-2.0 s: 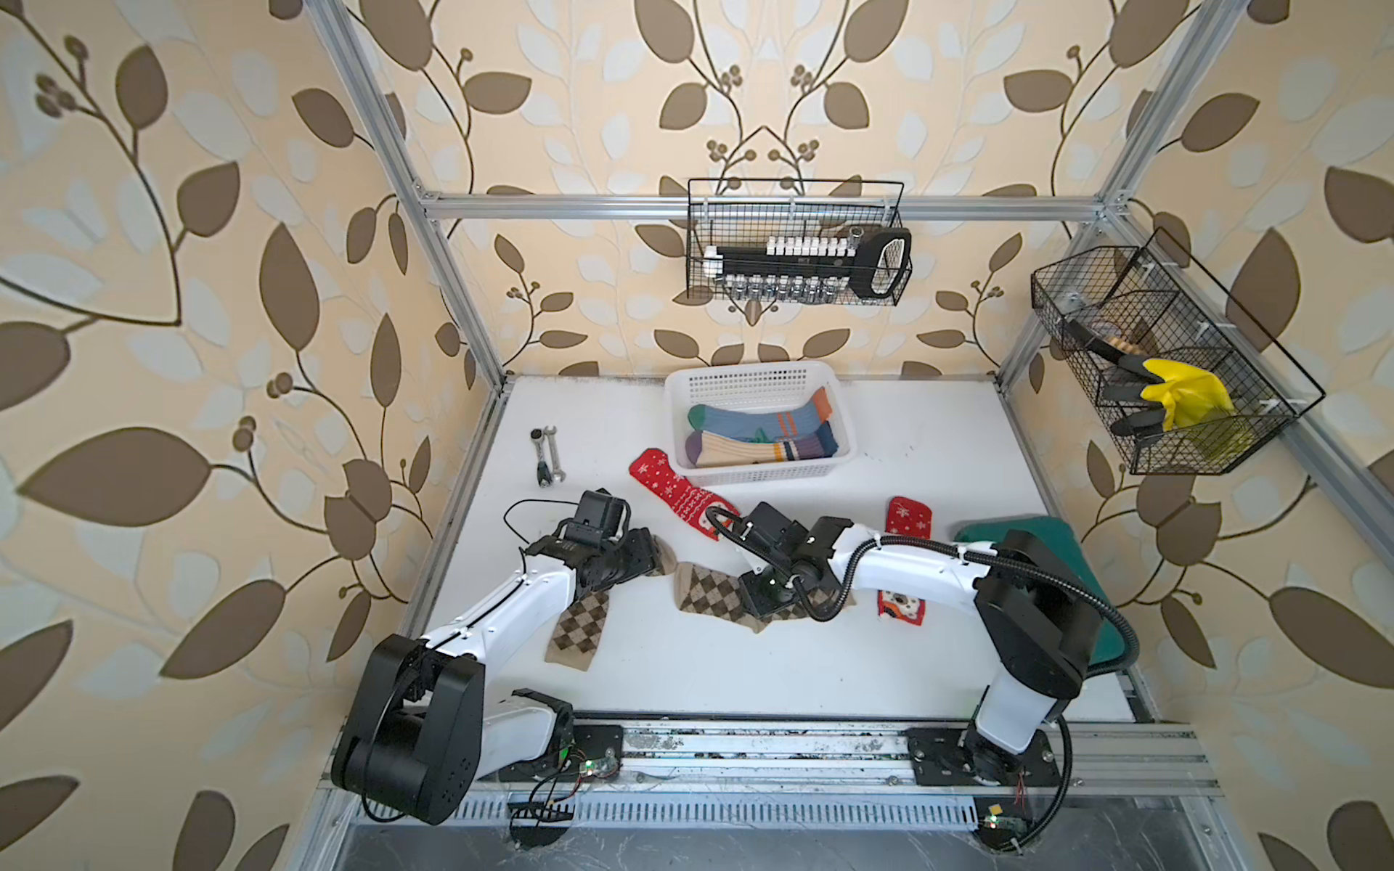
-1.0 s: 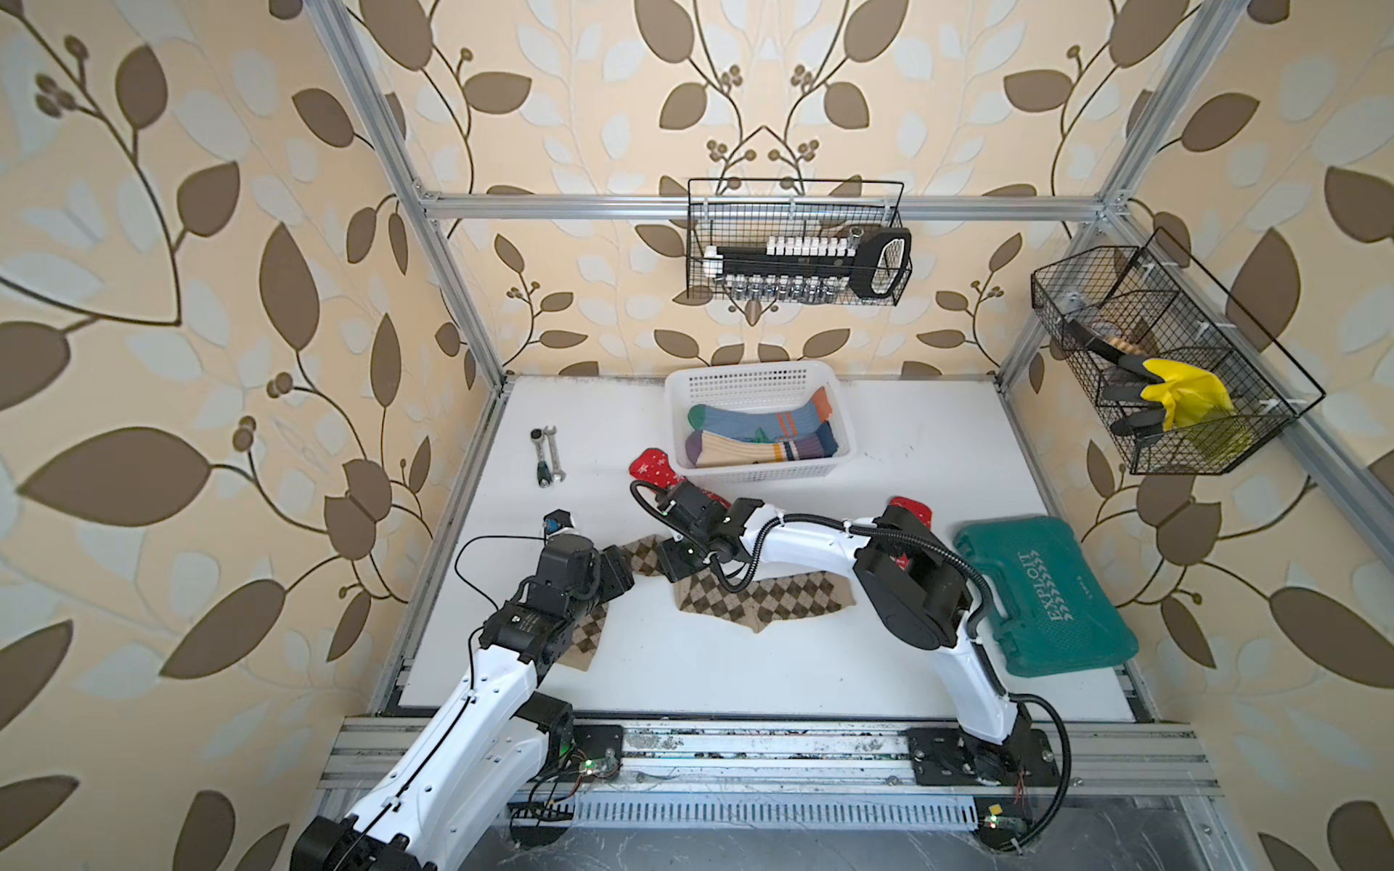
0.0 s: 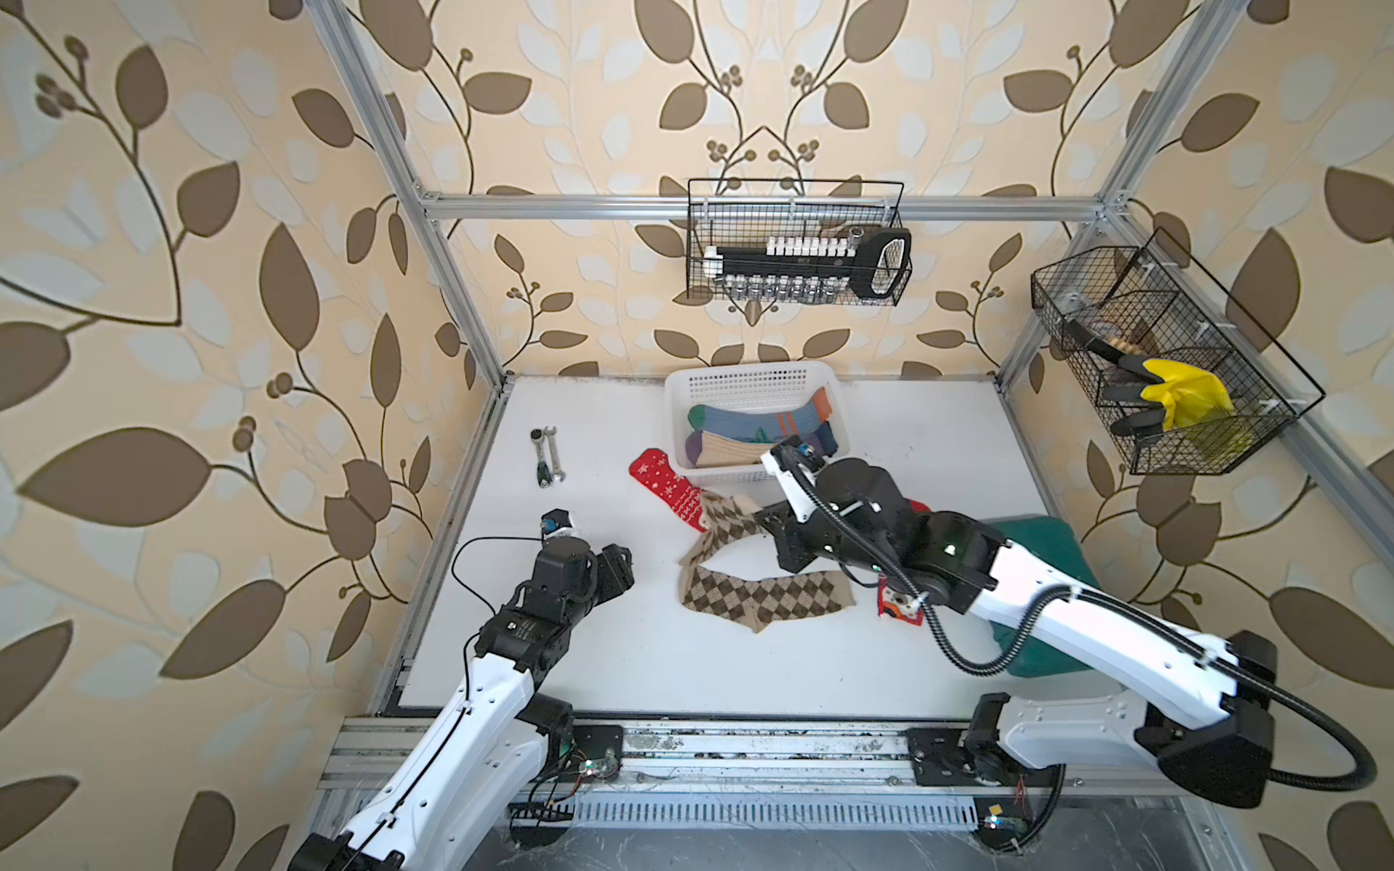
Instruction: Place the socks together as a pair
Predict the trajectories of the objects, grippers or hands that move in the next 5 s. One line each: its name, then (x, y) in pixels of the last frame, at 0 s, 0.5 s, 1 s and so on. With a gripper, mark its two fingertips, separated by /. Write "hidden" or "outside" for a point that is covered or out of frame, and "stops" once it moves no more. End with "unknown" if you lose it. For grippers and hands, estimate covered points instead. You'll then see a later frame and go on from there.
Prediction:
brown argyle sock: (730, 529) (746, 561) (762, 593) (776, 619) (780, 620) (782, 621) (782, 621) (782, 622) (781, 627) (781, 634) (783, 638)
robot's left gripper: (594, 568)/(627, 553) (603, 553)/(636, 538) (605, 559)/(638, 544) (617, 573)/(653, 559) (682, 611)/(723, 623) (697, 638)/(734, 657) (712, 639)/(714, 639) (739, 639)/(740, 640) (739, 630)/(740, 631) (739, 665)/(742, 666) (707, 656)/(728, 656)
robot's right gripper: (757, 517)/(757, 517) (861, 528)/(861, 528) (724, 592)/(728, 587) (727, 590)/(742, 578) (837, 608)/(858, 611) (835, 618)/(856, 622) (835, 627)/(856, 628) (835, 627)/(856, 628) (844, 615)/(844, 615) (843, 643)/(843, 643) (846, 628)/(846, 627)

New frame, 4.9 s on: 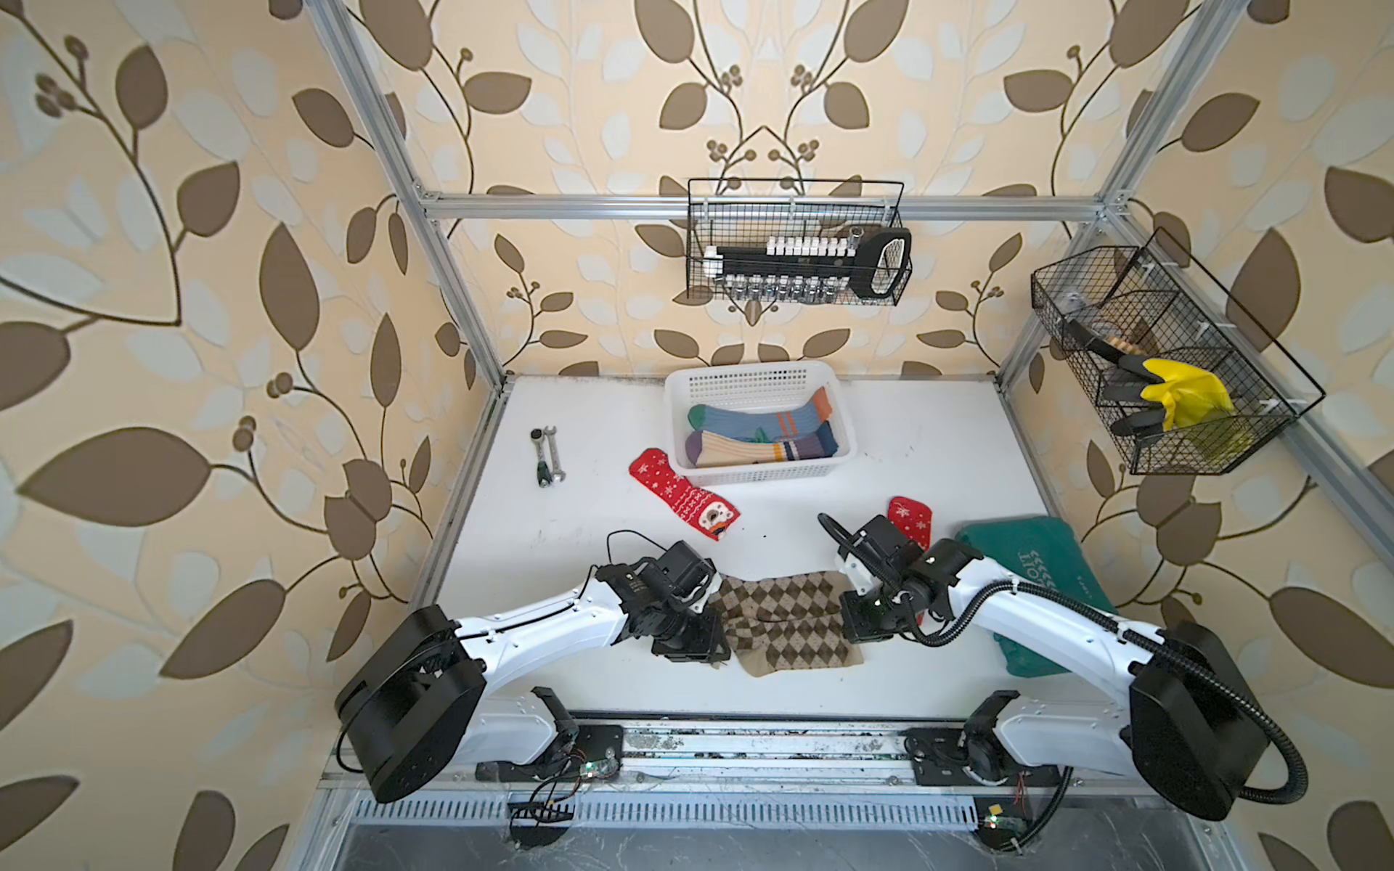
robot's left gripper: (713, 656)/(729, 656) (668, 632)/(700, 635) (668, 624)/(700, 627) (677, 576)/(709, 578) (693, 593)/(711, 596) (705, 596)/(706, 596) (712, 627)/(713, 627) (689, 635)/(690, 635) (669, 625)/(693, 628) (657, 579)/(694, 577) (691, 582)/(691, 582)
robot's right gripper: (845, 634)/(845, 634) (846, 611)/(855, 610) (841, 628)/(861, 626) (850, 622)/(850, 622) (850, 623)/(850, 623) (848, 623)/(848, 623) (841, 635)/(841, 635) (852, 645)/(853, 645) (845, 644)/(852, 645) (850, 582)/(870, 587) (837, 590)/(841, 591)

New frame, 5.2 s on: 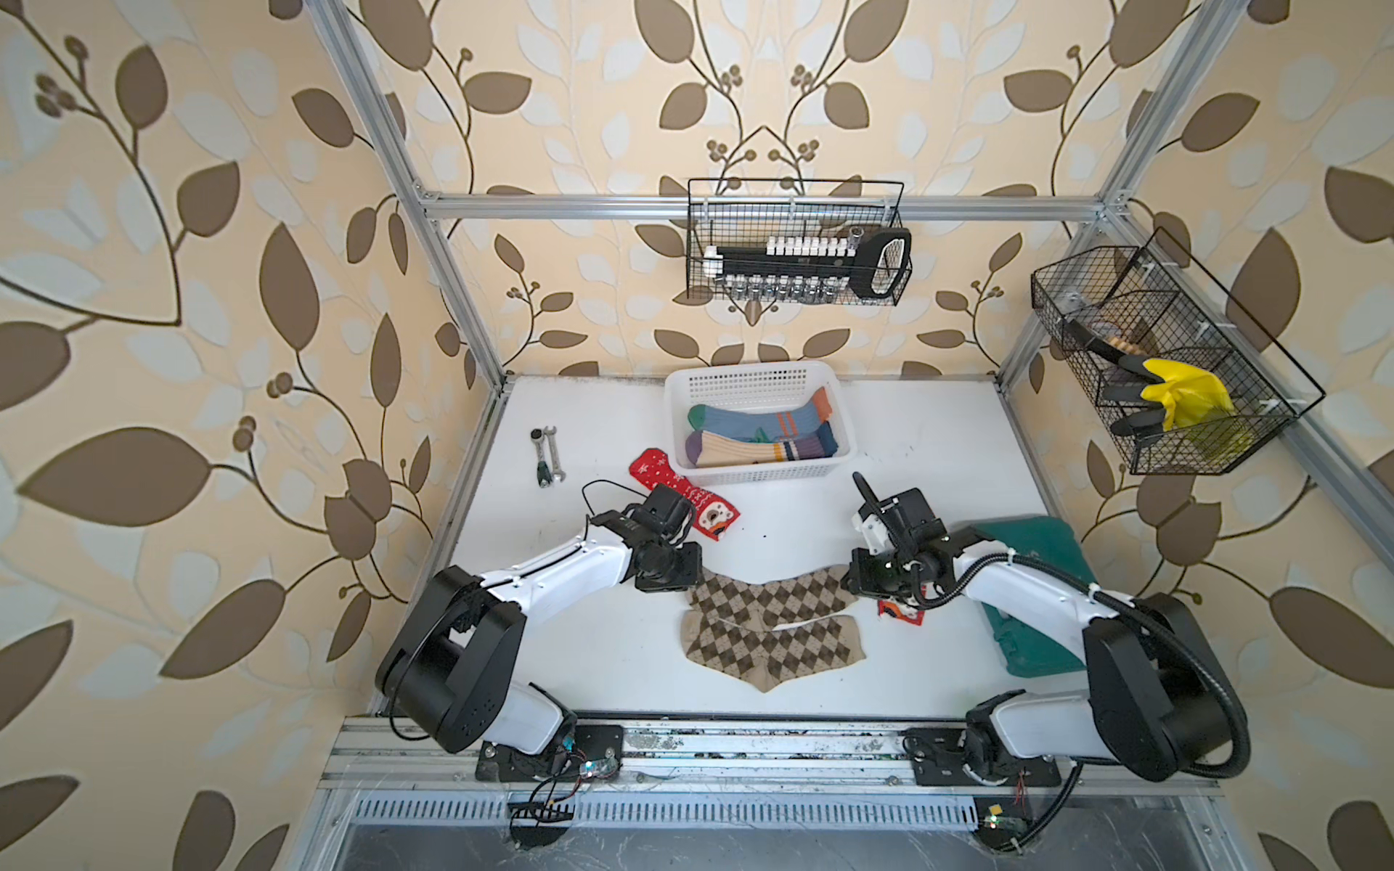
brown argyle sock: (771, 649) (771, 649) (771, 649) (771, 649) (772, 648) (779, 605) (781, 446) (759, 443) stops
brown argyle sock: (769, 597) (773, 603) (773, 643) (774, 647) (776, 648) (779, 603) (781, 443) (759, 441) stops
robot's left gripper: (691, 579)/(692, 579) (699, 577)/(700, 577) (695, 619)/(696, 619) (672, 629)/(704, 624) (696, 647)/(714, 646) (713, 599)/(714, 598) (724, 416)/(725, 416) (695, 431)/(697, 431) (685, 416)/(717, 414) (703, 540)/(735, 544) (683, 577)/(716, 581)
robot's right gripper: (842, 585)/(842, 585) (845, 592)/(845, 592) (852, 627)/(852, 627) (848, 633)/(865, 636) (844, 641)/(860, 645) (846, 586)/(847, 586) (827, 412)/(828, 412) (814, 426)/(815, 426) (829, 422)/(848, 423) (890, 504)/(908, 510) (874, 517)/(893, 521)

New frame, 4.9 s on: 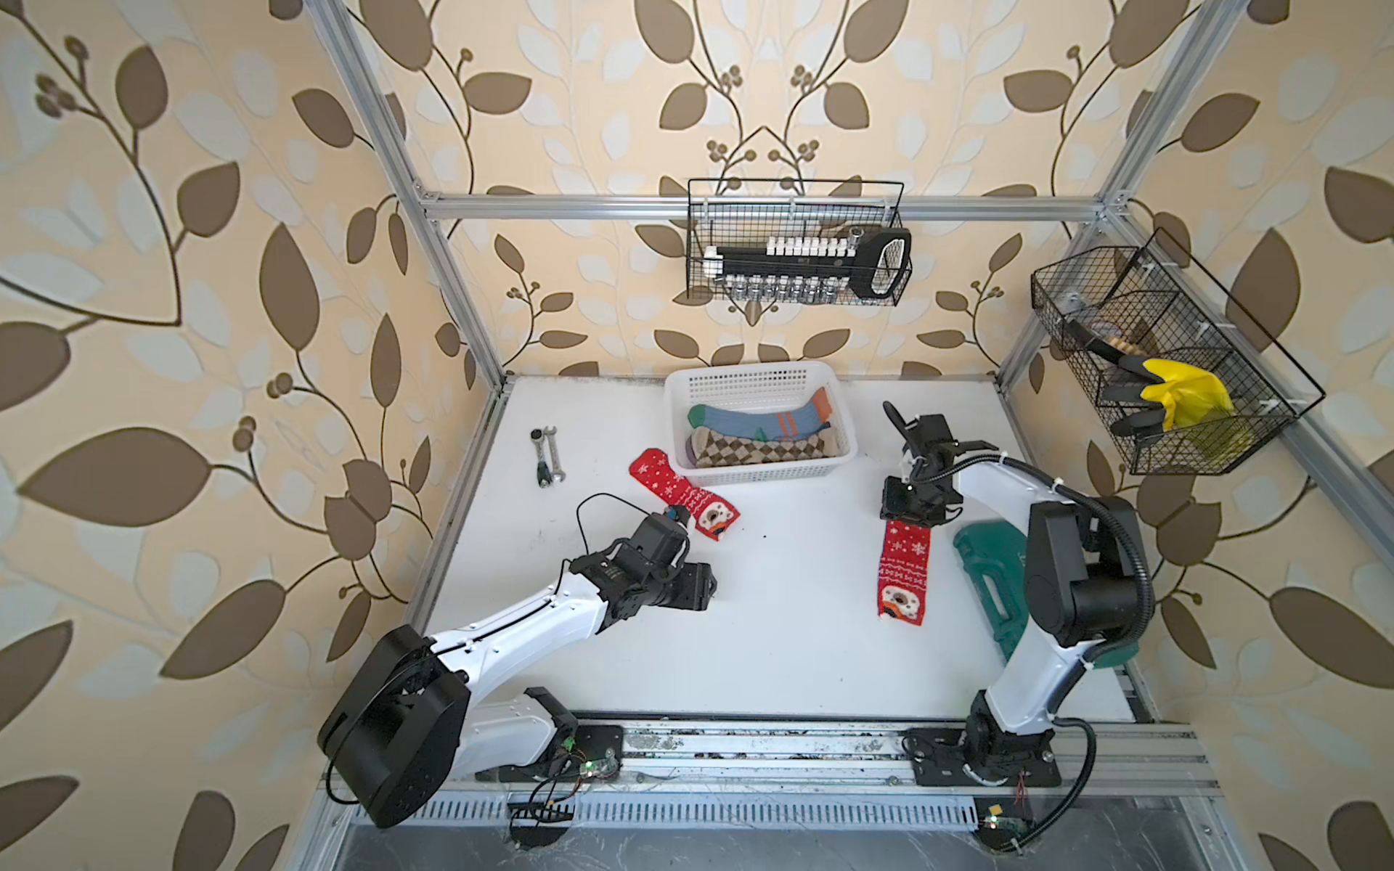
red Christmas sock: (904, 560) (904, 560) (904, 560) (899, 570) (895, 577) (893, 575) (883, 580) (836, 592) (788, 602) (781, 603) (781, 592)
robot's left gripper: (681, 581)/(714, 585) (674, 570)/(708, 574) (660, 578)/(695, 581) (659, 579)/(694, 582) (655, 579)/(690, 581) (654, 582)/(689, 584) (654, 582)/(689, 584) (652, 582)/(687, 583) (652, 578)/(688, 578) (677, 581)/(712, 581) (642, 542)/(673, 532)
robot's right gripper: (882, 515)/(901, 519) (855, 525)/(859, 525) (896, 510)/(909, 512) (884, 517)/(884, 517) (818, 562)/(818, 562) (859, 526)/(880, 527) (865, 528)/(865, 528) (793, 551)/(793, 551) (759, 592)/(774, 582) (843, 619)/(866, 619) (837, 619)/(842, 620)

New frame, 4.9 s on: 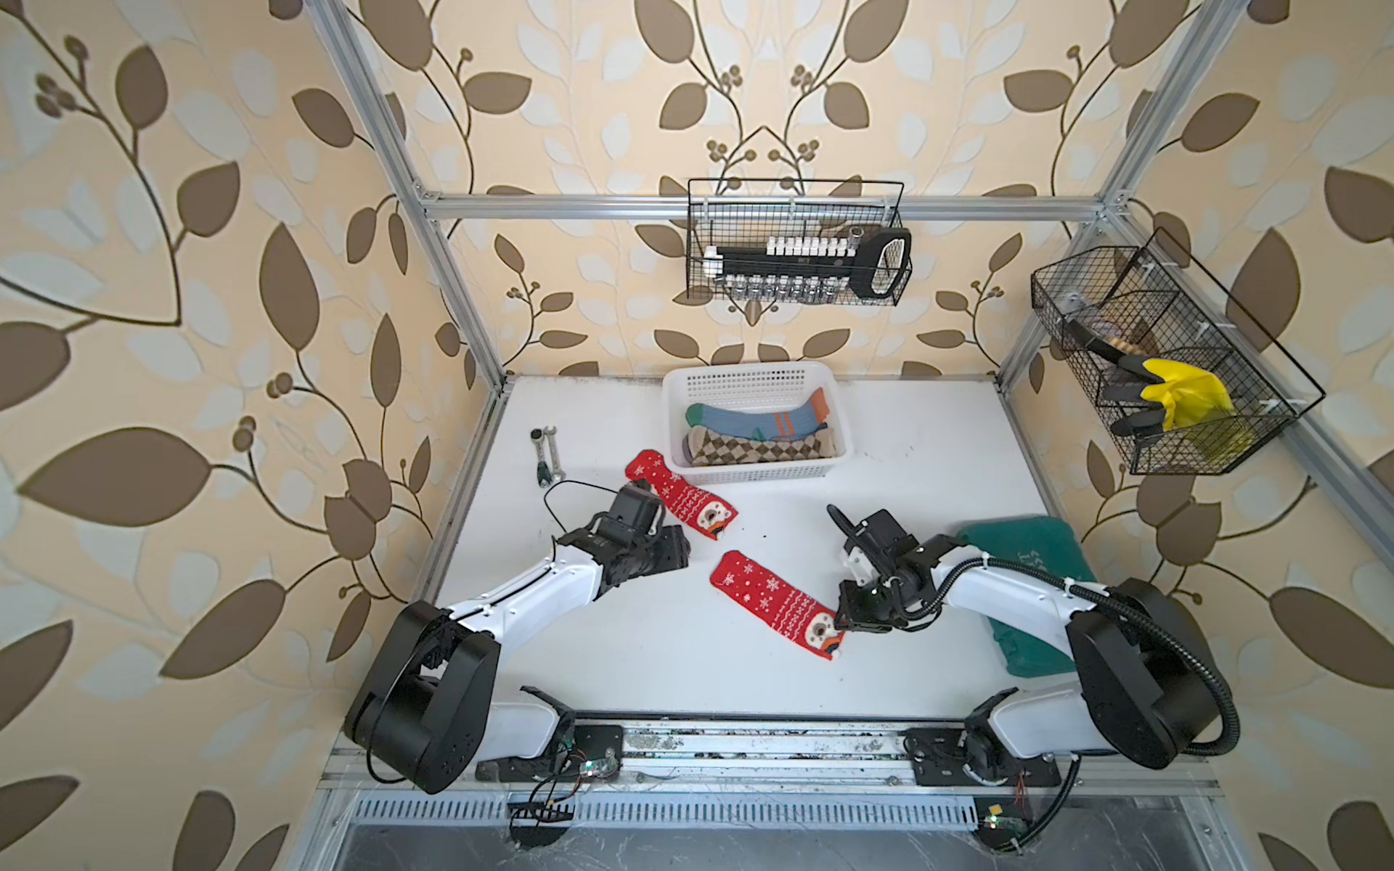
red Christmas sock: (682, 494) (682, 494) (679, 494) (675, 494) (671, 494) (671, 494) (671, 493) (672, 490) (672, 509) (681, 557) (733, 577)
red Christmas sock: (778, 603) (796, 545) (793, 521) stops
robot's left gripper: (656, 555)/(688, 548) (653, 525)/(682, 513) (664, 519)/(692, 506) (689, 519)/(718, 511) (699, 516)/(725, 518) (701, 516)/(721, 519) (679, 537)/(708, 544) (685, 525)/(714, 532) (705, 524)/(706, 524) (712, 591)/(713, 591) (803, 602)/(808, 603)
robot's right gripper: (836, 626)/(847, 627) (859, 540)/(859, 540) (847, 496)/(847, 496) (842, 502)/(853, 502) (867, 483)/(882, 484) (867, 487)/(881, 488) (864, 495)/(876, 496) (849, 502)/(861, 503) (838, 506)/(847, 506) (835, 510)/(844, 509) (862, 528)/(871, 530)

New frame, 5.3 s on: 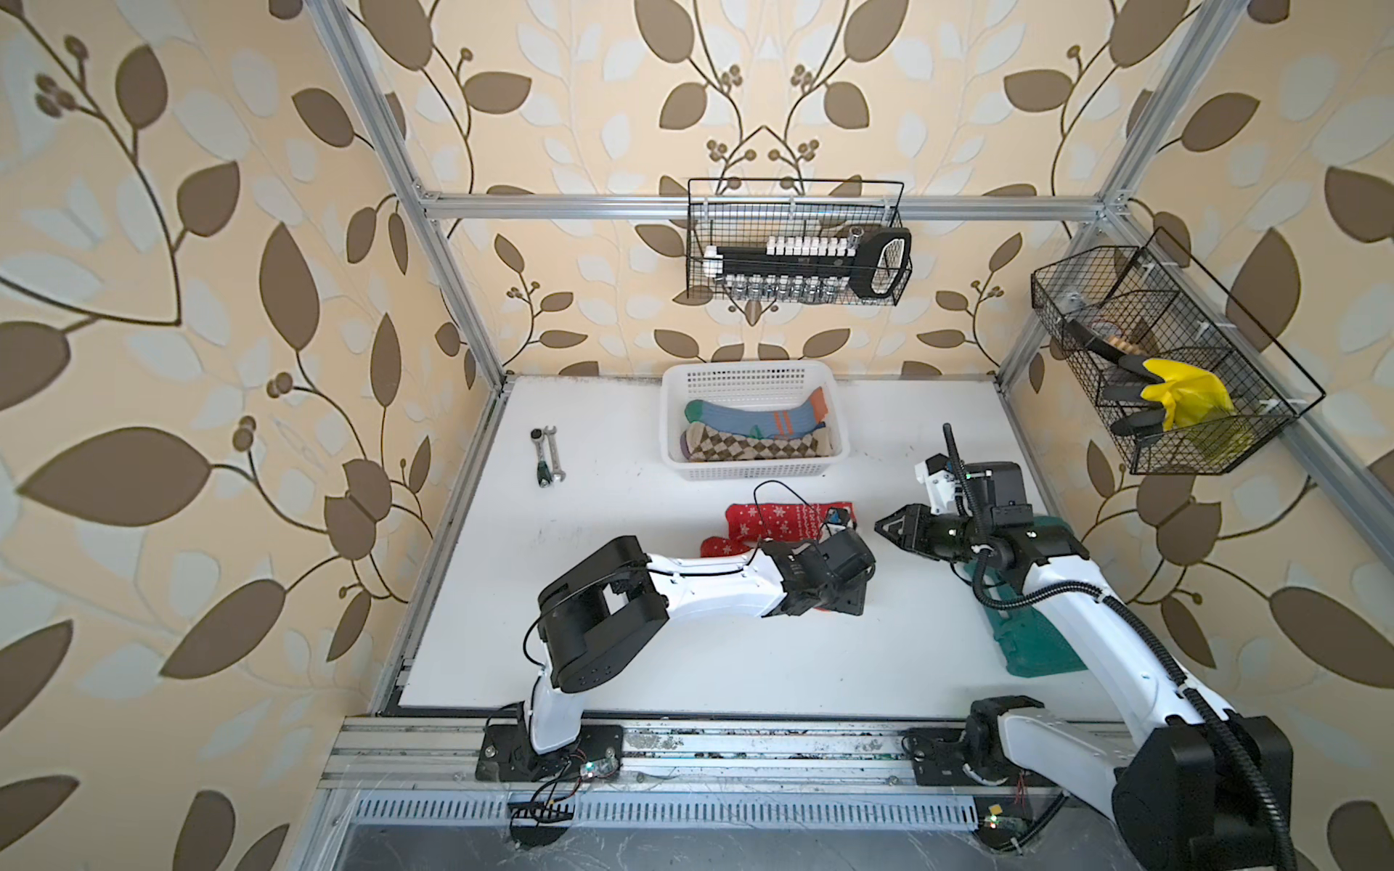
red Christmas sock: (791, 523) (791, 523) (791, 523) (791, 523) (791, 523) (791, 523) (791, 523) (791, 523) (793, 519) (794, 531) (795, 551)
robot's left gripper: (827, 580)/(861, 588) (702, 562)/(739, 564) (666, 591)/(702, 591) (663, 587)/(698, 586) (660, 582)/(695, 580) (666, 553)/(699, 548) (701, 531)/(729, 525) (730, 523)/(745, 521) (735, 526)/(736, 526) (736, 510)/(737, 510) (730, 551)/(731, 551)
robot's right gripper: (876, 527)/(887, 530) (831, 576)/(845, 577) (828, 597)/(843, 599) (840, 592)/(840, 592) (858, 568)/(858, 568) (861, 559)/(875, 560) (860, 515)/(874, 519) (850, 518)/(864, 523) (852, 518)/(852, 518) (851, 508)/(851, 508) (853, 554)/(853, 554)

